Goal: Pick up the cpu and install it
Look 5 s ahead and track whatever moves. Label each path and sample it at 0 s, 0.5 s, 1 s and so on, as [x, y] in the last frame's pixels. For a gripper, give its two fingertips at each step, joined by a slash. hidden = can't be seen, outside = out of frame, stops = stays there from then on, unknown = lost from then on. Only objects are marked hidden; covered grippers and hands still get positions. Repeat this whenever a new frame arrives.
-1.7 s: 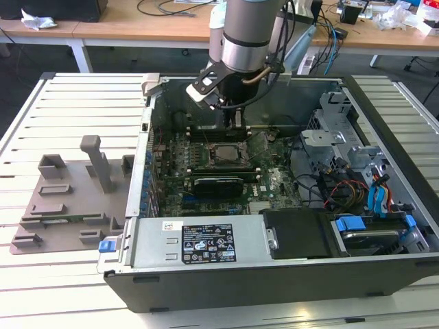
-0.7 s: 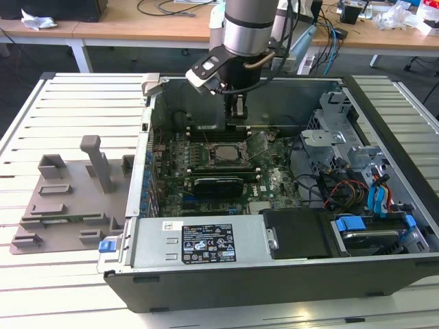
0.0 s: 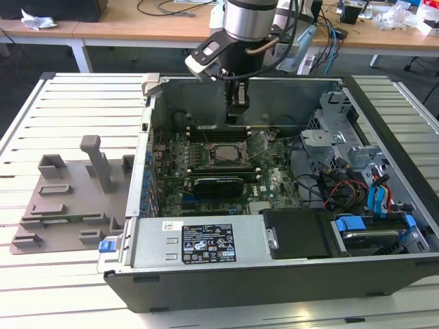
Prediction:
gripper: [230, 122]/[230, 122] [231, 119]/[231, 119] [237, 119]/[237, 119] [248, 119]/[248, 119] [262, 119]/[262, 119] [267, 119]/[267, 119] [274, 119]/[274, 119] [281, 119]/[281, 119] [281, 123]/[281, 123] [280, 127]/[279, 127] [279, 129]/[279, 129]

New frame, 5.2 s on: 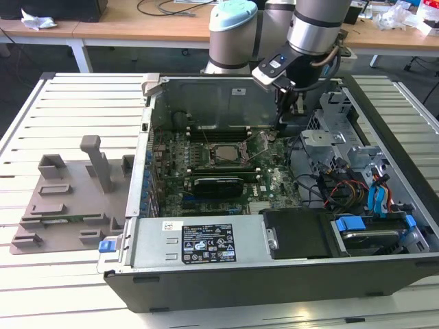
gripper: [279, 130]/[279, 130] [278, 133]/[278, 133] [277, 136]/[277, 136] [276, 139]/[276, 139] [275, 139]/[275, 139] [275, 140]/[275, 140] [273, 141]/[273, 141] [270, 141]/[270, 141] [268, 141]/[268, 141] [265, 141]/[265, 141] [263, 141]/[263, 141]

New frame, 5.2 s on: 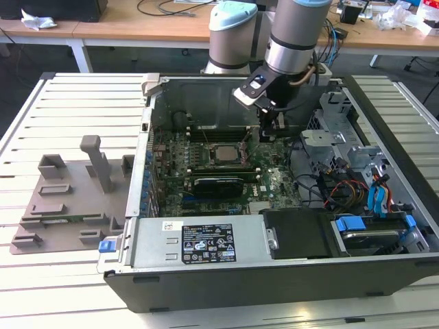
metal CPU socket load plate: [250, 143] [249, 143] [248, 143] [247, 143] [246, 143] [244, 143] [243, 143] [241, 143] [240, 143] stops
gripper: [262, 141]/[262, 141] [260, 141]/[260, 141] [258, 141]/[258, 141] [257, 141]/[257, 141] [255, 141]/[255, 141] [253, 142]/[253, 141] [252, 142]/[251, 141] [248, 142]/[248, 142] [245, 143]/[245, 143] [242, 144]/[241, 144] [240, 145]/[240, 144]

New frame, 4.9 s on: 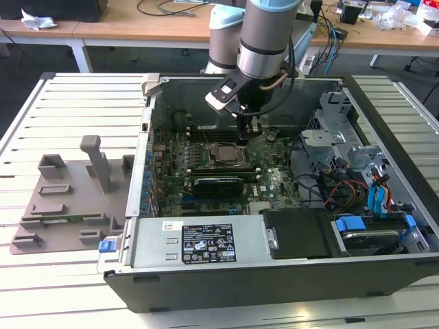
metal CPU socket load plate: [237, 144] [235, 145] [234, 146] [232, 147] [231, 149] [228, 151] stops
gripper: [240, 144]/[240, 144] [239, 145]/[239, 145] [237, 146]/[237, 146] [234, 148]/[234, 148] [231, 150]/[231, 150] [221, 151]/[221, 151] [219, 153]/[219, 153] [223, 153]/[223, 153] [225, 152]/[225, 152] stops

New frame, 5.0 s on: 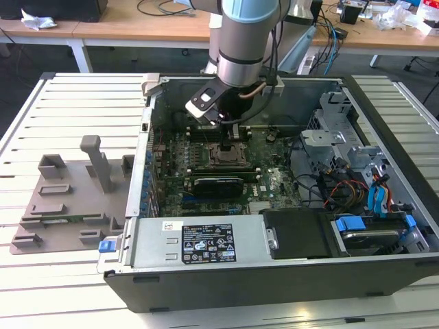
gripper: [225, 150]/[225, 150] [225, 148]/[225, 148] [225, 147]/[225, 147] [225, 146]/[225, 146] [225, 144]/[225, 144] [227, 133]/[227, 133] stops

